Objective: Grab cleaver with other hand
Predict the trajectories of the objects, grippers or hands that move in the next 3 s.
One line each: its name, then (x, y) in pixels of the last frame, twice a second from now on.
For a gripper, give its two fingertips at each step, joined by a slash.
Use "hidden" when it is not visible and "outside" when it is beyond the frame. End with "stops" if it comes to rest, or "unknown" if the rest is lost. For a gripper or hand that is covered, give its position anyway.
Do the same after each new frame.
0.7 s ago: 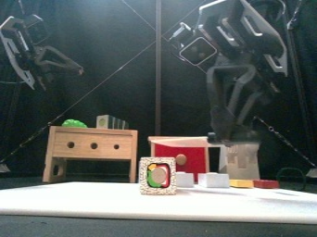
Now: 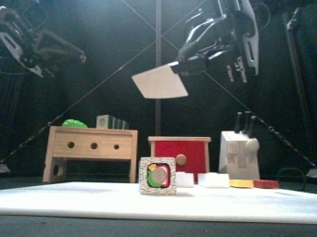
toy cleaver with black handle: (167, 79) (153, 38) (156, 36) (153, 46) (150, 54) (150, 61) (151, 68)
left gripper: (84, 55)/(84, 60) (95, 37)/(108, 58) (102, 32)/(121, 45) (107, 39)/(124, 46) (115, 49)/(124, 52) (118, 53)/(124, 56) (122, 58)/(123, 59)
right gripper: (178, 62)/(180, 73) (169, 16)/(167, 30) (175, 12)/(173, 28) (175, 21)/(173, 37) (172, 31)/(171, 49) (171, 40)/(172, 64) (171, 49)/(173, 78)

